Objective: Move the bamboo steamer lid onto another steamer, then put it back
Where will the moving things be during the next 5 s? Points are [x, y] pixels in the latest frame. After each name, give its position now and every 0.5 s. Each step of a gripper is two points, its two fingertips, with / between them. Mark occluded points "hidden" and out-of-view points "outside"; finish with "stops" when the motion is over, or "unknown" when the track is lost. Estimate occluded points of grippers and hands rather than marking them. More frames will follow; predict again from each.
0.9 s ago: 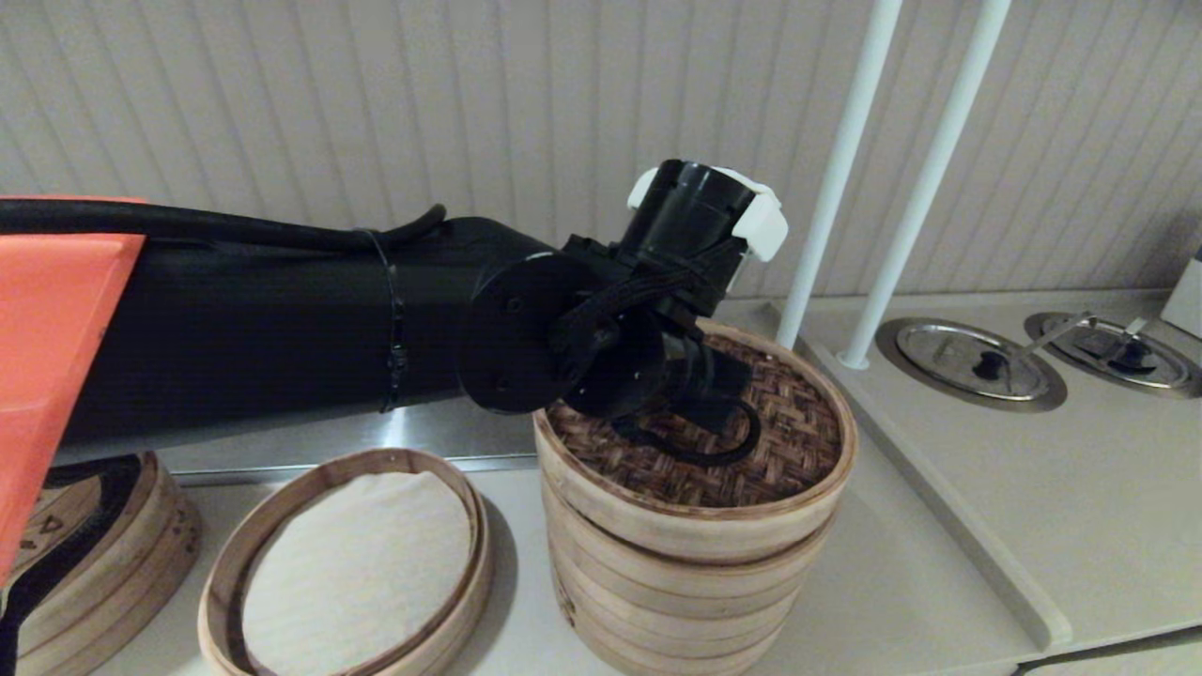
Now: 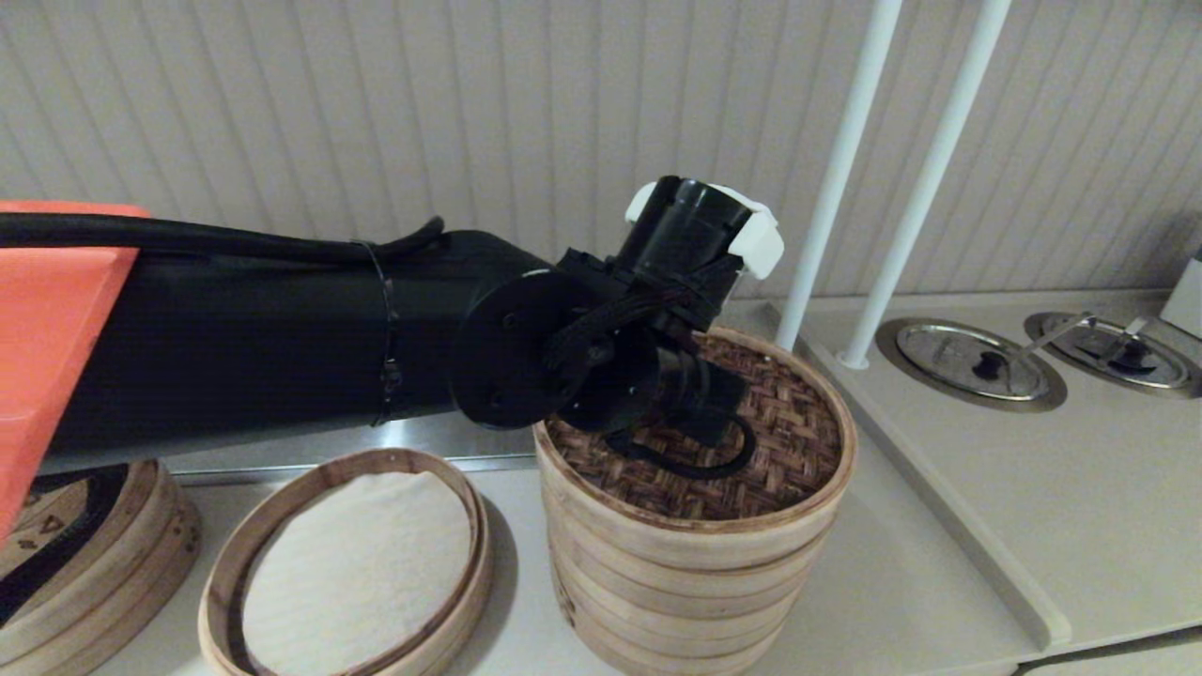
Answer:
robot's left gripper: [743, 405]/[744, 406] [752, 401]/[754, 402] [760, 394]/[762, 395] [759, 408]/[760, 409] [752, 413]/[754, 414] [738, 405]/[768, 421] [697, 354]/[780, 394] [540, 311]/[597, 331] [261, 422]/[263, 423] outside outside

